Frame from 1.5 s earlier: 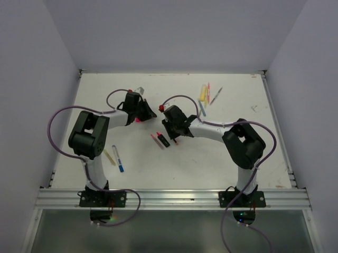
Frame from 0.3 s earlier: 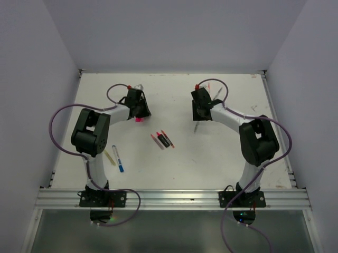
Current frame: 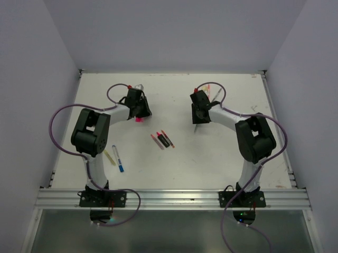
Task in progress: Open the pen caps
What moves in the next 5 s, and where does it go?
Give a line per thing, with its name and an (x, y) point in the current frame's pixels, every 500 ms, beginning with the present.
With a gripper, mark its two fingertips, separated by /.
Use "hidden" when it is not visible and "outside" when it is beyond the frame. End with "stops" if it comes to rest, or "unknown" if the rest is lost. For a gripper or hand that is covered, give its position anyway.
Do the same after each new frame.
thin grey pen: (198, 123) (187, 124) (176, 124) (167, 125) (165, 125) (165, 125) (164, 125) (165, 124) (170, 143) (177, 134) (176, 132)
robot's left gripper: (147, 115)/(150, 114) (145, 116)/(149, 115) (156, 103)/(161, 103) (159, 112)/(164, 111) (162, 112)/(165, 111) (164, 112)/(164, 112) (164, 112)/(164, 112) (162, 111)/(162, 111) (157, 101)/(157, 101) (159, 98)/(159, 98) (153, 112)/(154, 112)
robot's right gripper: (196, 122)/(202, 121) (196, 123)/(197, 123) (178, 128)/(178, 128) (167, 127)/(168, 127) (165, 126)/(166, 126) (162, 125)/(167, 123) (161, 122)/(162, 121) (161, 121)/(161, 121) (166, 138)/(166, 137) (178, 132)/(178, 131) (173, 132)/(173, 132)

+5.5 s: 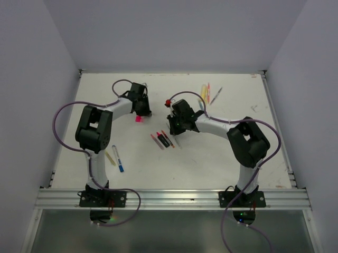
light blue pen: (202, 108) (202, 108) (202, 108) (202, 108) (202, 108) (197, 109) (182, 111) (176, 116) (172, 117) (168, 119) (166, 120)
grey and white pen: (216, 96) (216, 96) (216, 96) hidden hidden (218, 97) (225, 98) (230, 101) (236, 103) (241, 105) hidden
small translucent blue cap: (200, 102) (200, 102) (200, 102) hidden hidden hidden (179, 104) (173, 109) (169, 111) (165, 113) (164, 114)
robot's left gripper: (150, 115)/(151, 114) (148, 114)/(151, 114) (146, 114)/(152, 114) (152, 97)/(158, 96) (157, 103)/(162, 102) (158, 103)/(163, 102) (161, 106)/(165, 104) (164, 108)/(168, 107) (165, 111)/(169, 109) (169, 108)/(170, 108) (167, 108)/(167, 108)
robot's right gripper: (172, 133)/(172, 132) (171, 133)/(172, 132) (169, 130)/(175, 127) (193, 103)/(200, 102) (201, 112)/(205, 112) (202, 112)/(202, 112) (187, 115)/(187, 114) (178, 121)/(178, 121) (174, 122)/(174, 122) (170, 124)/(171, 124) (216, 94)/(225, 96)

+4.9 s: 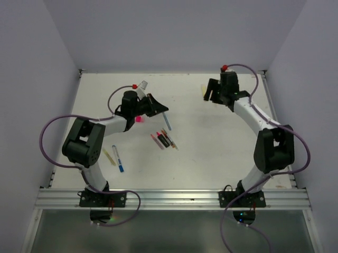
light blue pen: (166, 120) (167, 120) (169, 119) (170, 116) (170, 116) (171, 118) (171, 128) (176, 130) (174, 135) (174, 138) (174, 140)
robot's left gripper: (167, 109)/(168, 109) (167, 107)/(168, 107) (170, 108)/(171, 108) (172, 104)/(173, 104) (172, 103)/(173, 103) (172, 104)/(173, 104) (166, 99)/(166, 99) (165, 105)/(165, 105) (164, 109)/(165, 109) (162, 111)/(162, 110) (161, 110)/(162, 110)
robot's right gripper: (205, 97)/(217, 100) (256, 109)/(256, 109) (257, 108)/(257, 108) (191, 100)/(208, 99) (170, 121)/(179, 118) (169, 119)/(170, 119) (171, 128)/(172, 128) (175, 132)/(175, 131) (173, 138)/(174, 138) stops

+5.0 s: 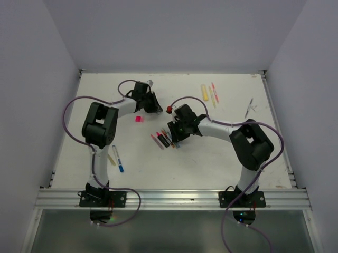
thick yellow highlighter: (204, 92) (204, 92) (204, 92) (204, 92) (204, 92) (204, 92) (205, 92) (205, 92) (202, 93) (192, 97) (181, 102)
yellow highlighter cap: (205, 98) (205, 98) (205, 98) (205, 98) hidden (205, 98) (206, 98) (206, 98) (202, 99) (193, 102) (182, 107)
small translucent blue cap: (160, 112) hidden hidden hidden hidden (199, 97) (201, 97) (200, 97) (194, 99) (184, 101) (174, 104)
robot's left gripper: (161, 110)/(162, 110) (159, 110)/(160, 109) (157, 110)/(160, 109) (153, 108)/(157, 106) (146, 95)/(151, 93) (143, 107)/(148, 105) (144, 110)/(149, 108) (145, 108)/(150, 107) (145, 111)/(150, 109) stops
robot's right gripper: (173, 140)/(177, 138) (171, 128)/(176, 127) (167, 112)/(172, 111) (166, 110)/(170, 108) (171, 104)/(176, 103) (205, 88)/(210, 88) (205, 91)/(210, 91) (203, 95)/(207, 95) (199, 96)/(203, 96) (189, 99)/(192, 98) (178, 104)/(181, 103)

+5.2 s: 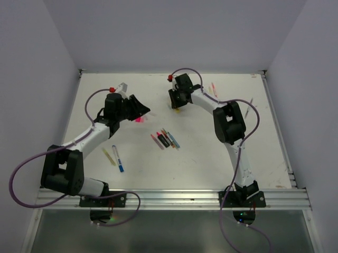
thick yellow highlighter: (175, 105) (173, 111) (174, 115) (172, 111) (170, 108) (170, 109) (171, 108) (170, 109) (171, 111) (170, 111) (167, 109)
yellow highlighter cap: (177, 110) (175, 116) (176, 120) (174, 117) (170, 114) (170, 116) hidden hidden (171, 117) (168, 115) (165, 113)
small translucent blue cap: (170, 106) (161, 110) (156, 113) hidden hidden hidden hidden hidden hidden hidden hidden
robot's left gripper: (144, 112)/(149, 109) (144, 112)/(149, 109) (149, 114)/(154, 111) (157, 116)/(162, 115) (161, 117)/(168, 117) (166, 116)/(172, 115) (169, 116)/(171, 115) (169, 116)/(170, 116) (167, 120)/(168, 119) (168, 120)/(169, 120) (164, 115)/(165, 115)
robot's right gripper: (173, 108)/(176, 106) (169, 113)/(172, 111) (173, 115)/(177, 114) (170, 114)/(174, 115) (168, 109)/(171, 110) (168, 112)/(171, 114) (168, 111)/(171, 113) (167, 111)/(174, 114) (168, 110)/(168, 110) (165, 105)/(173, 107) (169, 106)/(178, 109)

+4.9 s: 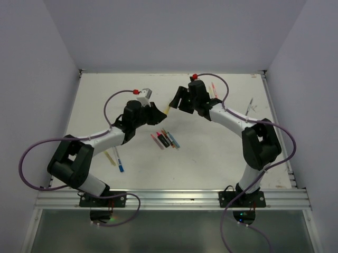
thick yellow highlighter: (167, 109) (167, 109) (167, 109) (169, 106) (189, 96) (185, 111) (185, 125) (182, 133) (181, 135) stops
yellow highlighter cap: (165, 113) (165, 113) (165, 113) (164, 113) (163, 113) (159, 102) hidden hidden hidden hidden hidden
robot's left gripper: (165, 115)/(166, 115) (164, 115)/(165, 115) (165, 116)/(166, 116) (164, 114)/(165, 114) (163, 117)/(164, 117) (157, 103)/(159, 103) (135, 110)/(136, 109) (128, 118)/(129, 117) (128, 119)/(130, 118) (121, 120)/(135, 112) (108, 121)/(123, 111)
robot's right gripper: (170, 105)/(179, 108) (167, 106)/(175, 110) (163, 109)/(168, 111) (163, 105)/(166, 106) (192, 90)/(195, 93) (180, 115)/(184, 115) (181, 129)/(184, 128) (181, 134)/(184, 133) (178, 136)/(183, 134) (177, 135)/(184, 132) (164, 131)/(172, 127)

